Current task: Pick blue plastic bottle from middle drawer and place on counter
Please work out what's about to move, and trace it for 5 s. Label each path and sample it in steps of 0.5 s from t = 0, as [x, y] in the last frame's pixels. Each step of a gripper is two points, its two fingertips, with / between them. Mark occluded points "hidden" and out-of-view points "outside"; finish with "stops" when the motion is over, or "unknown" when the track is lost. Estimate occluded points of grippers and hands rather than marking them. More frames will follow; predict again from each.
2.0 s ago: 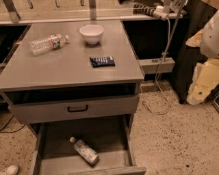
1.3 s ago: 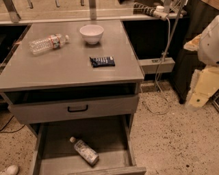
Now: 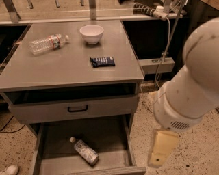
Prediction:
robot gripper with yellow fingers: [153, 166]/[149, 95] [126, 173]/[127, 113] [114, 174]/[117, 121] [109, 173]/[114, 125] [104, 172]/[112, 129] [102, 171]/[111, 130] [99, 170]/[109, 131] [91, 169]/[101, 136] [91, 170]/[101, 137] [82, 174]/[95, 144] [78, 174]/[93, 147]

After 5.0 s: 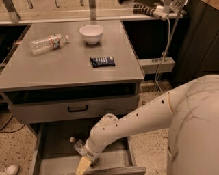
blue-labeled plastic bottle: [85, 151] [85, 151] [85, 151] [85, 151] [85, 151] [85, 151] [85, 151] [84, 152] [81, 151] [80, 152] [80, 152]
robot gripper with yellow fingers: [78, 174]/[93, 147] [78, 172]/[94, 146] [78, 170]/[94, 146] [79, 169]/[95, 146] [79, 169]/[95, 147] [81, 168]/[95, 149] [85, 164]/[92, 153] [85, 164]/[92, 154] [84, 163]/[90, 153] [83, 164]/[88, 153] [83, 166]/[88, 155]

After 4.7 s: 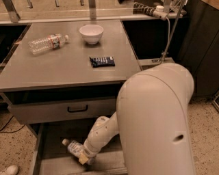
blue-labeled plastic bottle: [79, 152] [80, 153] [80, 152] [79, 151] [75, 148] [72, 144] [71, 140] [64, 128] [59, 119] [57, 109] [54, 89]
robot gripper with yellow fingers: [82, 164]/[88, 153] [83, 167]/[89, 155] [83, 167]/[89, 155] [82, 166]/[87, 154] [80, 163]/[85, 150] [78, 160]/[83, 146] [78, 157]/[83, 143] [73, 145]/[78, 130] [69, 136]/[73, 121] [67, 126]/[71, 110] [62, 106]/[67, 90]

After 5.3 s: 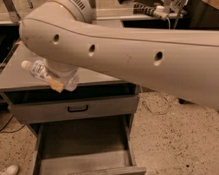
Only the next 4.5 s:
blue-labeled plastic bottle: [51, 75] [50, 75] [50, 69] [50, 64] [49, 62] [44, 64] [42, 64] [43, 63] [45, 63] [46, 62]
robot gripper with yellow fingers: [59, 92]/[64, 76] [59, 92]/[63, 76] [59, 84]/[63, 69] [58, 78]/[62, 63] [57, 74]/[60, 60] [52, 75]/[55, 61] [50, 75]/[53, 61] [47, 78]/[54, 57] [44, 81]/[55, 52] [42, 83]/[55, 50]

